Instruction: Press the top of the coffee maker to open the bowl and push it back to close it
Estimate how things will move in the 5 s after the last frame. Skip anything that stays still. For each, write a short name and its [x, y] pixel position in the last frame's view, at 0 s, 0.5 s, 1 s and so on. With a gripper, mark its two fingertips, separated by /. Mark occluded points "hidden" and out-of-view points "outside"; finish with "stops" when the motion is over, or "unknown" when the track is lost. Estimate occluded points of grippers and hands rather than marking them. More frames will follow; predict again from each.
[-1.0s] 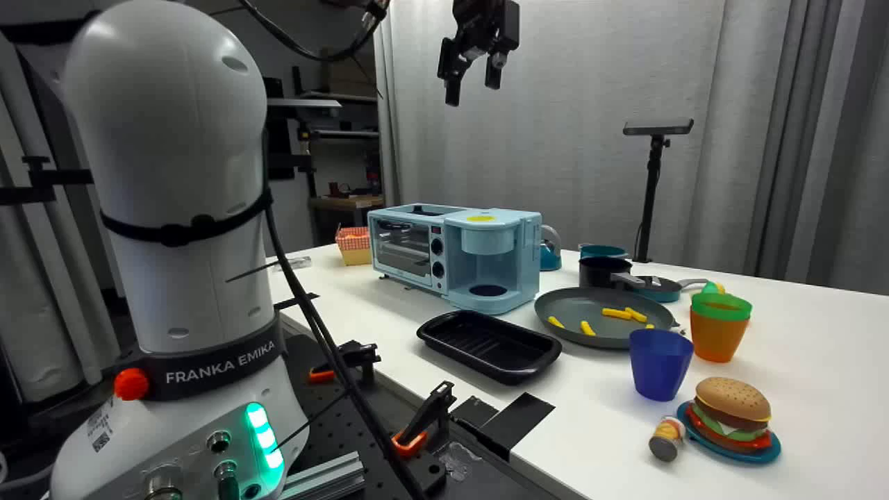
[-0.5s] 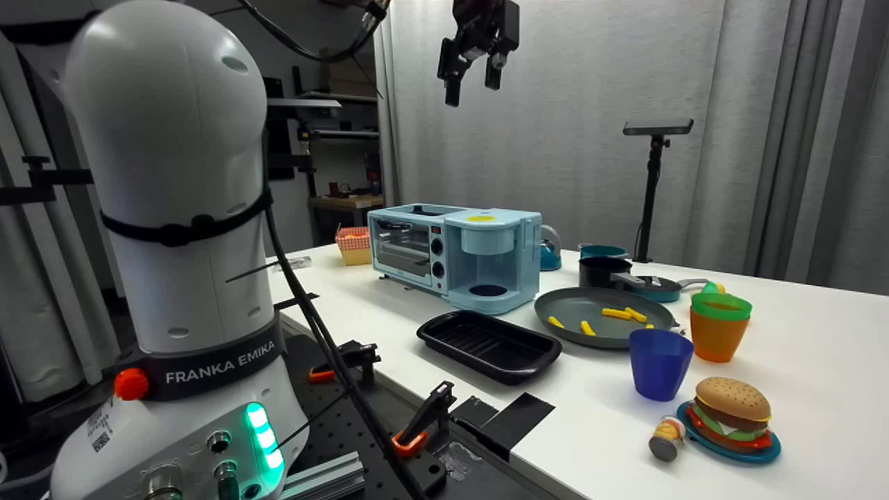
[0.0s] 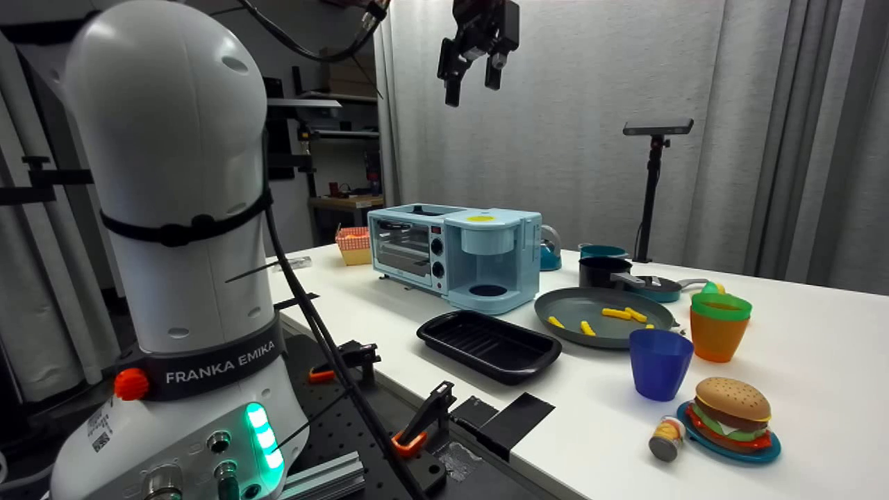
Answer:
gripper: [493, 87]/[456, 105] [493, 87]/[456, 105] [493, 87]/[456, 105] [495, 88]/[457, 106] [501, 101]/[471, 113] [501, 109]/[493, 112] [508, 114]/[507, 114] [500, 122]/[500, 122] [490, 134]/[489, 134] [487, 141]/[487, 141] [484, 151]/[483, 151]

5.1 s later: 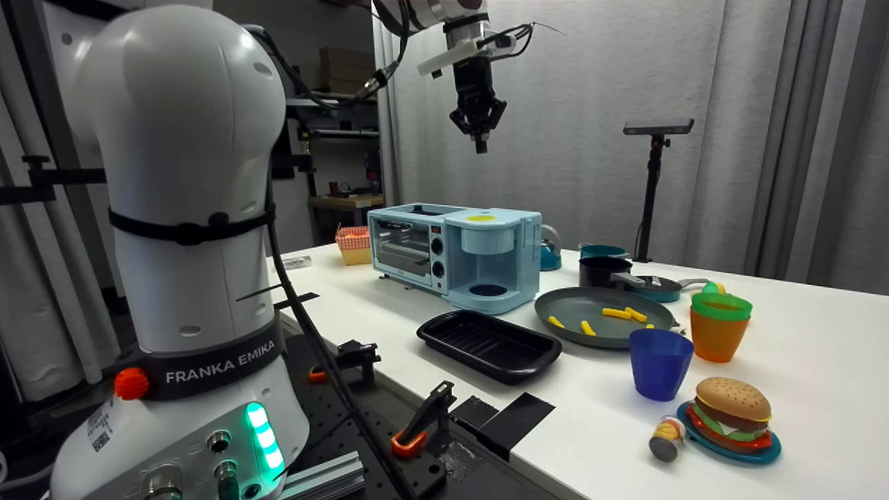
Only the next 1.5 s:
gripper: [483, 154]/[483, 154] [483, 168]/[482, 168] [485, 181]/[484, 181] [484, 193]/[483, 193]

